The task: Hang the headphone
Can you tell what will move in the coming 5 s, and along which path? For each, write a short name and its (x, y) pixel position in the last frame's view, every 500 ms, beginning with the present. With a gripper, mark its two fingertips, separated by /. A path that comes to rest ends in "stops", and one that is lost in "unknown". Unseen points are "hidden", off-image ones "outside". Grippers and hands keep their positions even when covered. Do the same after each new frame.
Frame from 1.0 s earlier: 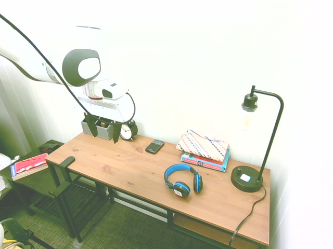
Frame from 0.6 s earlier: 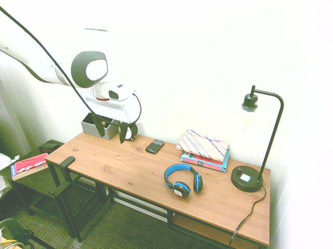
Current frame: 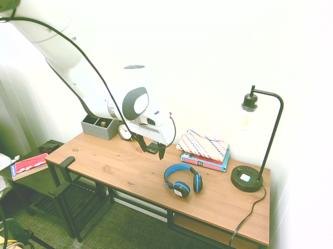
blue and black headphones: (183, 181) (183, 181) (184, 181) (186, 183) (188, 184) (185, 181) (146, 154) (76, 155) (55, 176) (50, 188) (52, 195)
gripper: (161, 157)/(146, 150) (170, 172)/(156, 164) (177, 172)/(164, 165) (178, 173)/(170, 168) (174, 174)/(172, 173) (169, 168)/(169, 168) (133, 138)/(133, 138) (55, 141)/(55, 141) (35, 162)/(35, 162) (33, 178)/(33, 178) (39, 184)/(39, 184)

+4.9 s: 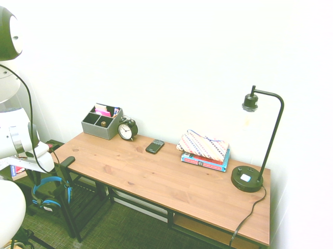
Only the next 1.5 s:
blue and black headphones: (52, 194) (54, 200) (64, 199) (65, 198)
gripper: (39, 183)/(39, 183) (41, 188)/(41, 188) (44, 186)/(38, 185) (41, 163)/(26, 160)

